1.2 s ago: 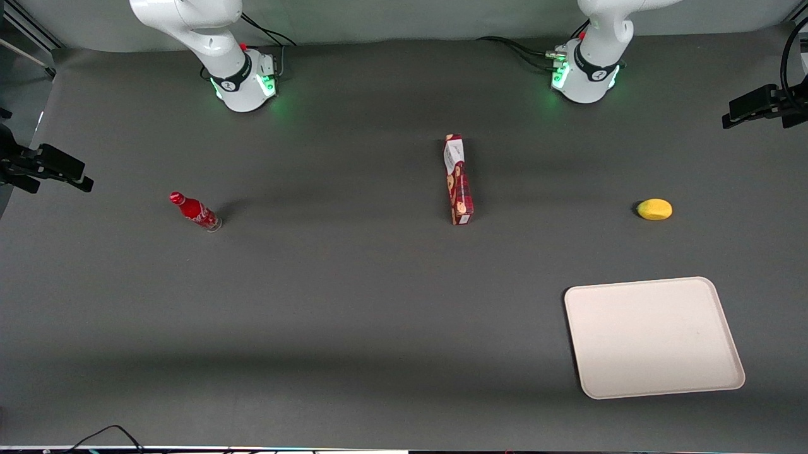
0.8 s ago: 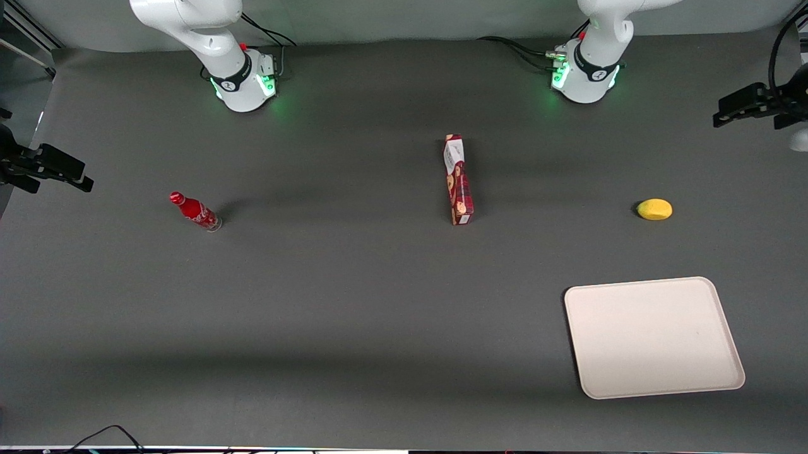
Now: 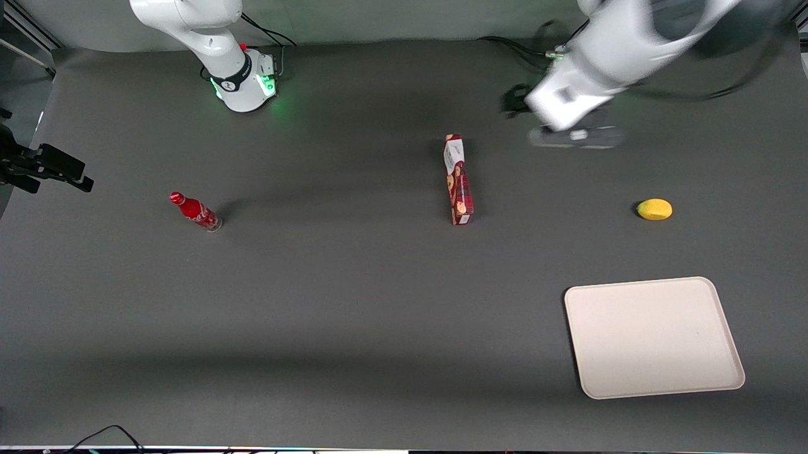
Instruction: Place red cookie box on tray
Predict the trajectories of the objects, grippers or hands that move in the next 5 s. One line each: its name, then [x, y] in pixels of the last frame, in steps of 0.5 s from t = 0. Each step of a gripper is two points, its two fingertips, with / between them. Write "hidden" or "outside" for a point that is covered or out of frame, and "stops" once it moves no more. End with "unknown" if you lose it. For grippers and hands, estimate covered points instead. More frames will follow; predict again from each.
red cookie box: [458, 179] [458, 179] [458, 179] [457, 181] [455, 184] [453, 186] [483, 168] [597, 162] [744, 225] [740, 295] [736, 319]
right gripper: [504, 111]/[510, 96] [443, 144]/[458, 140] [444, 171]/[464, 169] [445, 181]/[465, 179] [445, 188]/[464, 186] [444, 189]/[461, 185] [473, 174]/[489, 168] [592, 170]/[604, 163] [745, 233]/[754, 227] [739, 298]/[747, 294] [733, 323]/[740, 318]

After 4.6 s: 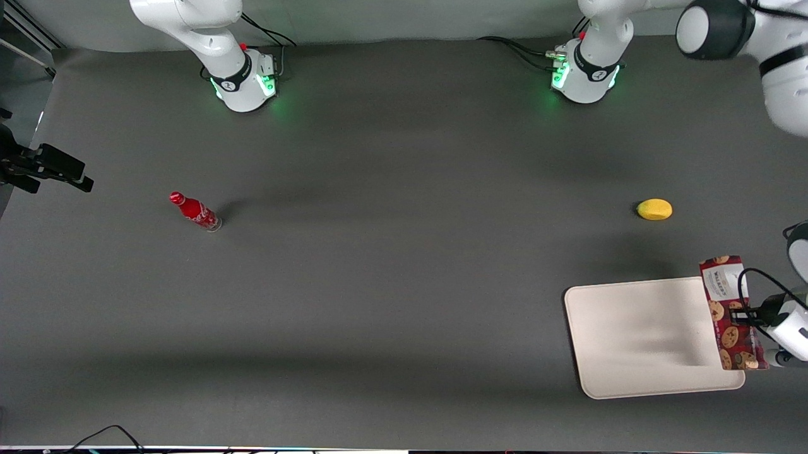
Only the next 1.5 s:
red cookie box: [732, 313] [737, 322] [731, 328] [726, 332]

